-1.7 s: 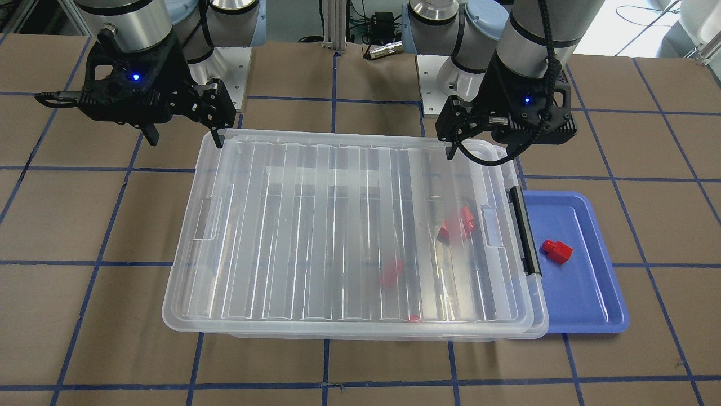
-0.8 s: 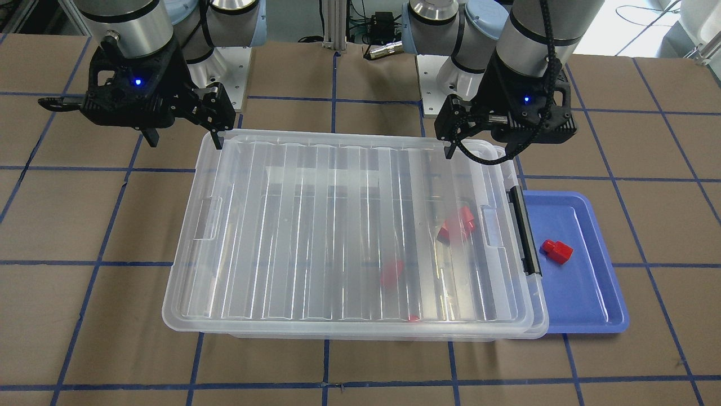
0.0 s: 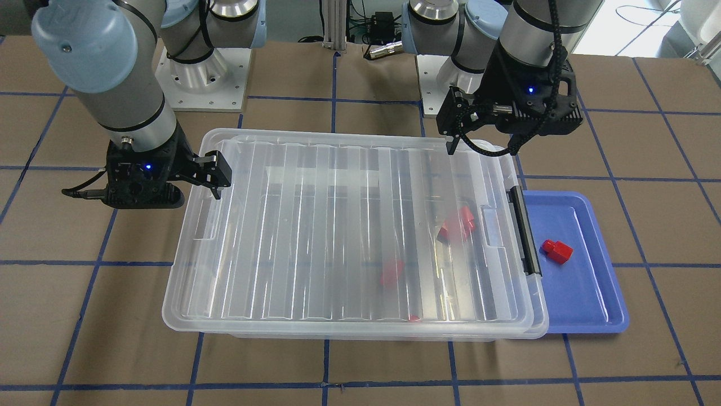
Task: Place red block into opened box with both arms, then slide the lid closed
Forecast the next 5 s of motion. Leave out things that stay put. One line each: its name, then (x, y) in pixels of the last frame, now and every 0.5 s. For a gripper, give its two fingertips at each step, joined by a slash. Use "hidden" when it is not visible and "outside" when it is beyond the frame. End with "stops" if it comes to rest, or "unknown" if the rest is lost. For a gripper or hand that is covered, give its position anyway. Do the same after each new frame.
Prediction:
clear plastic lid: (349, 228) (349, 228) (349, 228) (349, 228) (333, 228) (315, 228) (292, 227) (265, 226) (248, 226) (244, 226) (240, 226)
robot's left gripper: (507, 152)/(451, 152) (508, 150)/(452, 149) (507, 155)/(451, 155) (505, 157)/(450, 156) (525, 157)/(470, 158) (601, 168)/(549, 166) (628, 197)/(585, 199) (608, 207)/(576, 219) (592, 230)/(565, 245) (585, 246)/(558, 261) (569, 245)/(543, 260)
robot's right gripper: (216, 192)/(162, 193) (203, 205)/(150, 204) (195, 215)/(142, 213) (194, 220)/(140, 218) (187, 222)/(133, 220) (167, 223)/(111, 222) (135, 225)/(77, 224) (100, 226)/(40, 227) (82, 225)/(20, 228) (76, 225)/(14, 227) (74, 225)/(12, 227)

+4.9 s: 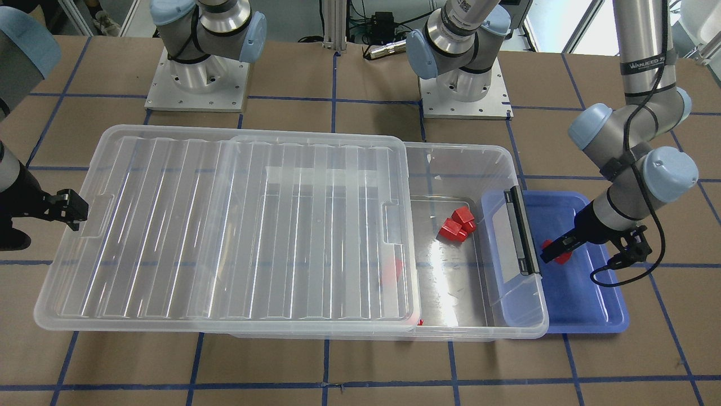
red block: (557, 250) (558, 248) (560, 245) (571, 232) (582, 218) (568, 215) (531, 220) (494, 226) (477, 236) (460, 246) (451, 259)
robot's left gripper: (570, 246)/(543, 260) (571, 244)/(546, 258) (565, 246)/(550, 254) (566, 245)/(556, 250) (586, 225)/(573, 230) (573, 211)/(557, 214) (535, 222)/(518, 224) (499, 226)/(482, 228) (474, 229)/(458, 231) (465, 247)/(450, 249) (460, 260)/(445, 262)
robot's right gripper: (74, 225)/(12, 227) (79, 216)/(15, 216) (116, 170)/(52, 166) (147, 152)/(84, 147) (170, 142)/(110, 135) stops

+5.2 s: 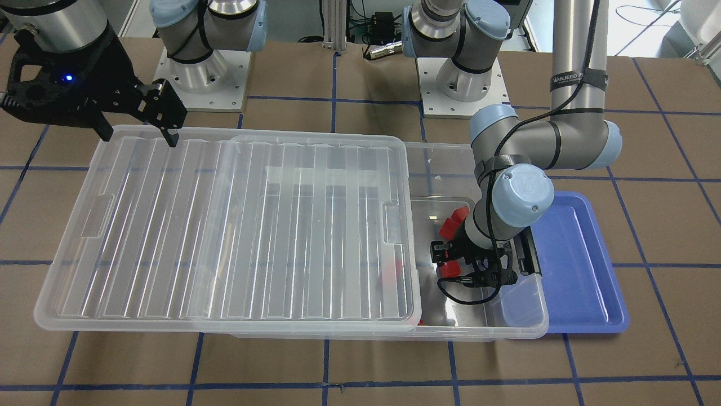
clear plastic lid: (240, 226) (240, 226) (240, 226) (240, 226) (243, 226) (253, 226) (273, 227) (297, 228) (319, 228) (339, 228) (345, 228)
robot's left gripper: (462, 261)/(441, 263) (477, 255)/(435, 257) (489, 232)/(445, 234) (501, 189)/(452, 190) (517, 164)/(464, 166) (521, 160)/(467, 163) (525, 158)/(470, 160) (525, 156)/(470, 159) (528, 155)/(473, 158) stops
robot's right gripper: (173, 142)/(112, 136) (172, 143)/(111, 137) (100, 150)/(35, 150) (1, 161)/outside (32, 191)/outside (75, 203)/(23, 201) (104, 208)/(52, 206) (122, 210)/(70, 208) (150, 215)/(99, 212) (171, 219)/(121, 216) (177, 220)/(127, 218)

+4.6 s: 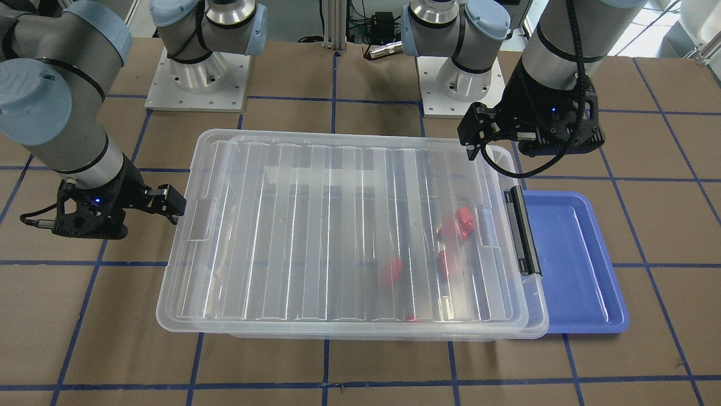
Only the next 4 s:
robot's left gripper: (527, 153)/(472, 156) (528, 148)/(473, 150) (530, 143)/(474, 146) (527, 143)/(472, 146) (530, 141)/(474, 144) (530, 142)/(474, 144) (530, 144)/(474, 146) (531, 139)/(474, 141) (529, 135)/(472, 136)
robot's right gripper: (174, 219)/(125, 217) (173, 221)/(122, 219) (158, 194)/(98, 193) (186, 163)/(124, 161) (206, 157)/(145, 156) (206, 157)/(145, 156) (206, 153)/(144, 152) (205, 146)/(142, 146) (205, 145)/(142, 145)

